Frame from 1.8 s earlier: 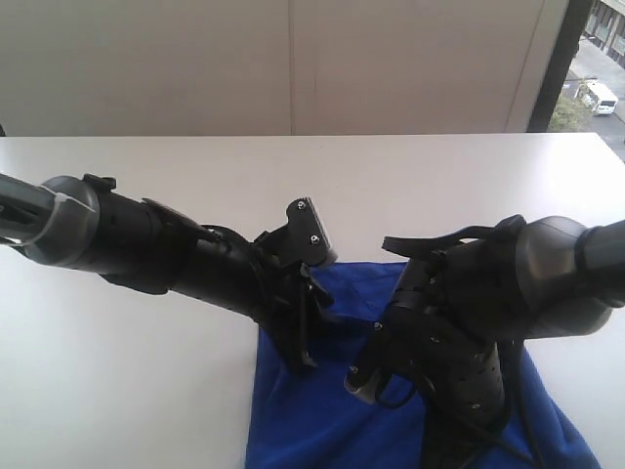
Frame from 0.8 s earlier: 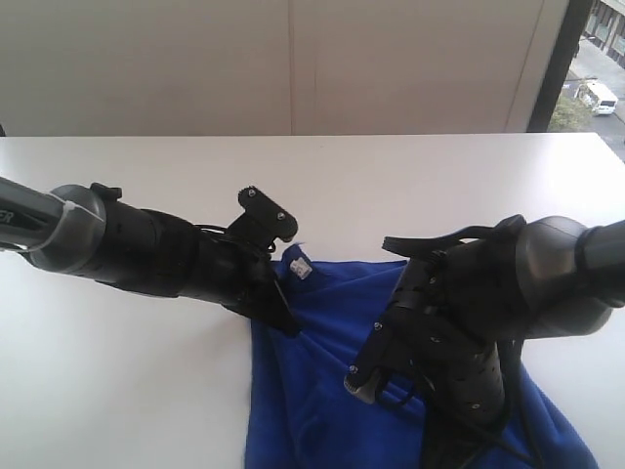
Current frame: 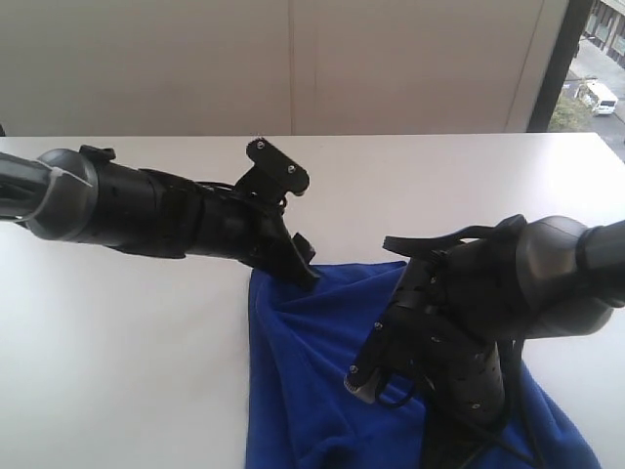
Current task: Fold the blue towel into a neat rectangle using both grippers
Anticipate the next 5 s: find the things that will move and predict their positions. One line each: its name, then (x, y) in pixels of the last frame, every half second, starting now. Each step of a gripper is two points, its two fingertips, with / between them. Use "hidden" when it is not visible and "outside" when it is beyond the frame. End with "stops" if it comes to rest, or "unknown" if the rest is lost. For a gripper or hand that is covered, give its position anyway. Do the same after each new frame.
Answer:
blue towel: (393, 380) (393, 380) (393, 380) (347, 389) (292, 385) (257, 376) (222, 366) (206, 363) (204, 362) (210, 357) (234, 353)
robot's left gripper: (279, 227)/(318, 253) (286, 234)/(323, 260) (301, 242)/(308, 247) (254, 190)/(257, 192) (223, 234)/(226, 236) (263, 405)/(265, 408) (157, 400)/(160, 402) (103, 255)/(105, 258) (104, 359)/(107, 362) (136, 307)/(138, 310) (210, 265)/(212, 268)
robot's right gripper: (475, 446)/(476, 446) (475, 446)/(475, 446) (475, 446)/(475, 446) outside (339, 392)/(339, 391) (386, 305)/(386, 304) (384, 303)/(384, 303) (383, 309)/(383, 309) (380, 308)/(380, 308) (384, 320)/(384, 320) (383, 324)/(383, 324)

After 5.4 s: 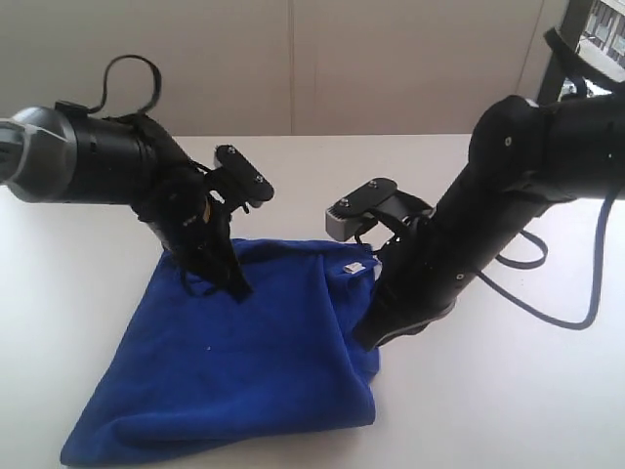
robot's left gripper: (214, 261)/(217, 263) (283, 333)/(285, 335) (283, 333)/(285, 335) (283, 333)/(285, 335) (284, 336)/(286, 338) (284, 336)/(287, 338) (284, 336)/(287, 338) (284, 336)/(287, 338) (284, 336)/(287, 338) stops
robot's right gripper: (369, 338)/(369, 338) (376, 339)/(376, 339) (344, 367)/(344, 367) (353, 424)/(353, 424) (332, 392)/(332, 392) (330, 351)/(330, 351) (340, 364)/(340, 364) (297, 387)/(297, 387) (301, 425)/(301, 425) (324, 435)/(324, 435) (371, 355)/(371, 355)

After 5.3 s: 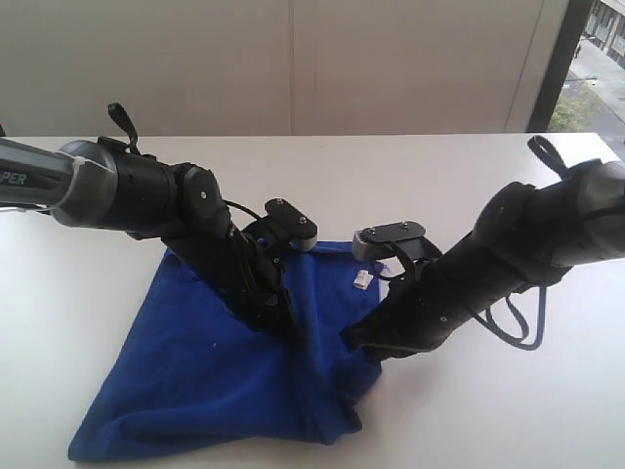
blue towel: (233, 352) (233, 352) (235, 350) (235, 350) (235, 350) (237, 350) (242, 352) (248, 353) (253, 355) (250, 355) (248, 355)
robot's right gripper: (366, 356)/(366, 356) (340, 373)/(340, 373) (355, 433)/(355, 433) (346, 352)/(346, 352) (313, 382)/(313, 382) (332, 437)/(332, 437) (373, 464)/(373, 464) (414, 437)/(414, 437) (386, 366)/(386, 366) (343, 396)/(343, 396) (341, 450)/(341, 450)

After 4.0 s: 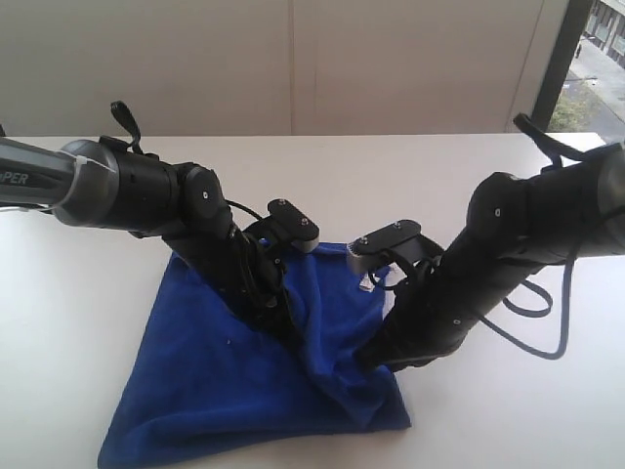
blue towel: (253, 355) (250, 355) (248, 355) (245, 356) (248, 354) (251, 352) (255, 349) (261, 343) (267, 337) stops
robot's left gripper: (283, 332)/(286, 334) (283, 332)/(286, 334) (283, 332)/(286, 334) (272, 316)/(274, 319) (202, 291)/(205, 293) (161, 366)/(163, 368) (164, 367)/(166, 368) (171, 343)/(173, 345) (143, 308)/(146, 309) (214, 350)/(216, 351) (214, 381)/(216, 383)
robot's right gripper: (386, 366)/(386, 366) (343, 396)/(343, 396) (341, 450)/(341, 450) (386, 433)/(386, 433) (393, 316)/(393, 316) (365, 251)/(365, 251) (364, 246)/(364, 246) (367, 222)/(367, 222) (389, 186)/(389, 186) (349, 333)/(387, 317) (325, 331)/(360, 324)

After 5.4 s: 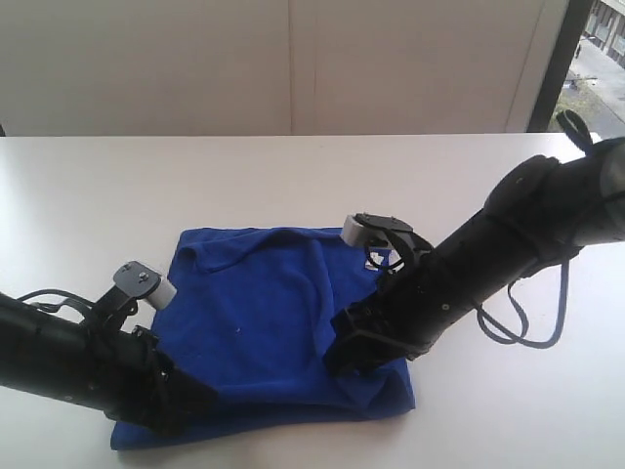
blue towel: (270, 334) (270, 334) (270, 334) (273, 333) (276, 331) (276, 331) (276, 330) (273, 325) (268, 320) (266, 315) (263, 309)
robot's left gripper: (214, 400)/(216, 402) (203, 395)/(205, 396) (195, 405)/(198, 407) (211, 411)/(213, 412) (153, 304)/(157, 304) (164, 216)/(189, 243) (207, 237)/(212, 273) (212, 235)/(215, 263) (211, 243)/(212, 249) (208, 207)/(209, 213) (205, 185)/(206, 191)
robot's right gripper: (322, 371)/(351, 366) (338, 372)/(339, 372) (376, 344)/(377, 343) (365, 325)/(400, 311) (377, 282)/(417, 262) (383, 211)/(408, 190) (403, 204)/(423, 187) (396, 190)/(414, 176) (396, 201)/(413, 185) (378, 228)/(389, 203) (371, 252)/(381, 229)

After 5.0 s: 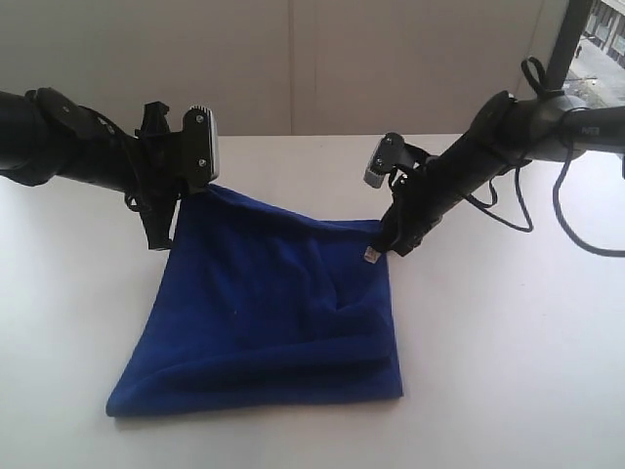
blue towel: (263, 309) (263, 308) (263, 308) (263, 308) (263, 308) (263, 308) (263, 302) (265, 288) (272, 271) (265, 283) (259, 299)
robot's left gripper: (205, 185)/(206, 191) (204, 184)/(205, 189) (204, 181)/(205, 187) (204, 181)/(205, 187) (206, 183)/(207, 189) (206, 184)/(207, 190) (206, 184)/(207, 190) (203, 147)/(204, 153) (184, 139)/(185, 146) (111, 194)/(110, 202) (75, 246)/(73, 255)
robot's right gripper: (371, 252)/(381, 229) (373, 224)/(375, 218) (369, 243)/(381, 226) (367, 241)/(380, 226) (365, 249)/(380, 235) (368, 247)/(375, 241) (372, 240)/(372, 240) (377, 199)/(377, 198) (398, 130)/(399, 129) (399, 134)/(400, 134) (407, 172)/(408, 171)

